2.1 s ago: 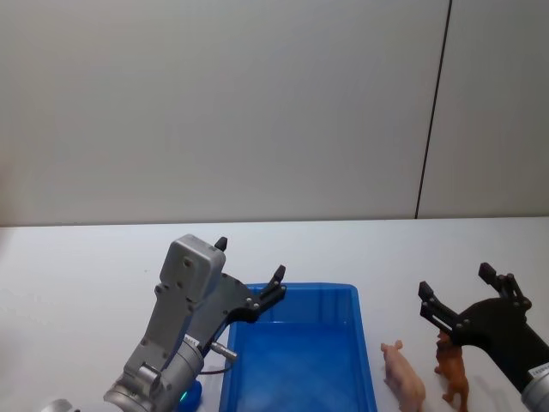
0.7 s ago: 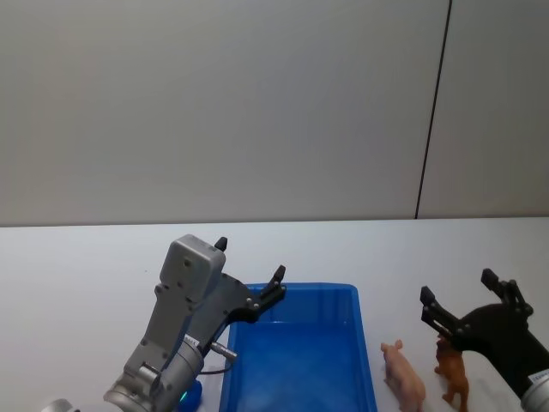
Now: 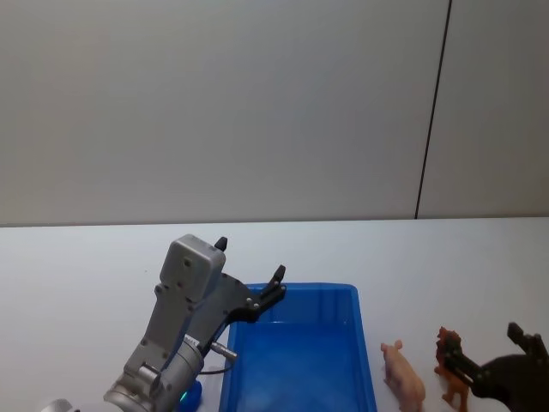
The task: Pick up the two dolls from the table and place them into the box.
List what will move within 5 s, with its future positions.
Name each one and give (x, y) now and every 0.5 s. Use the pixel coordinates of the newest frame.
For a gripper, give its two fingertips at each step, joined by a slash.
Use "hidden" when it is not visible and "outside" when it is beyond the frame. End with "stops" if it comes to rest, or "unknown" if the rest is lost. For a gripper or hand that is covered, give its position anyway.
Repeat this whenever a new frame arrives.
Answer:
brown toy lion: (452, 367) (452, 367) (452, 367) (451, 359) (450, 346) (424, 306) (351, 330) (291, 357) (277, 361) stops
robot's right gripper: (448, 342)/(508, 329) (456, 364)/(514, 351) (439, 370)/(492, 357) (437, 381)/(468, 373) (447, 372)/(462, 367) (428, 326)/(445, 321) (359, 307)/(374, 300) (318, 318)/(353, 301) (336, 327)/(388, 305) (378, 344)/(433, 325) (391, 370)/(445, 352)

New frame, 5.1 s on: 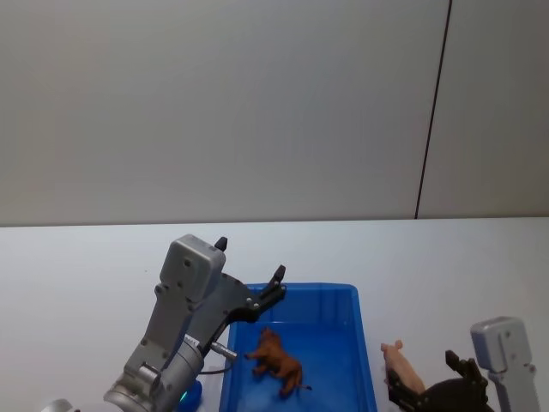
pink toy pig: (403, 378) (404, 377) (403, 368) (390, 337) (355, 331) (323, 377) (324, 380) stops
robot's left gripper: (223, 241)/(278, 269) (223, 241)/(278, 269) (223, 241)/(278, 269) (223, 241)/(278, 269) (223, 241)/(278, 269) (223, 241)/(278, 269) (223, 241)/(278, 269) (223, 241)/(278, 269) (221, 244)/(276, 271) (194, 260)/(249, 283) (166, 283)/(220, 303)
robot's right gripper: (391, 376)/(445, 357) (390, 390)/(431, 375) (398, 385)/(418, 378) (390, 350)/(411, 343) (345, 315)/(365, 306) (305, 311)/(345, 293) (325, 301)/(378, 282) (360, 292)/(415, 277) (372, 290)/(429, 275) (375, 290)/(432, 275) (376, 289)/(434, 275)

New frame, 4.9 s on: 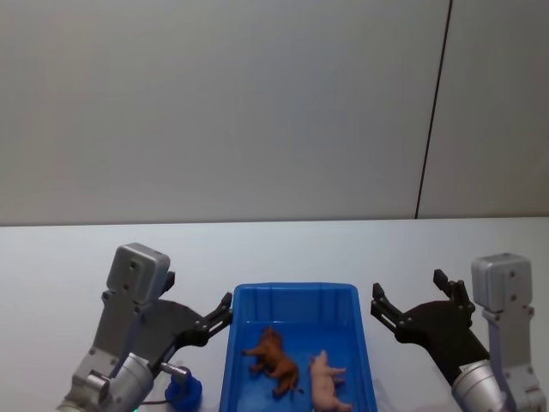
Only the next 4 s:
blue toy pawn: (184, 391) (184, 391) (184, 391) (184, 391) (184, 388) (196, 355) (211, 313) (289, 359) (300, 383)
robot's left gripper: (170, 277)/(224, 297) (158, 309)/(209, 328) (153, 339)/(202, 357) (160, 361)/(198, 375) (175, 370)/(191, 377) (182, 347)/(193, 352) (207, 299)/(214, 303) (245, 268)/(270, 286) (258, 256)/(302, 291)

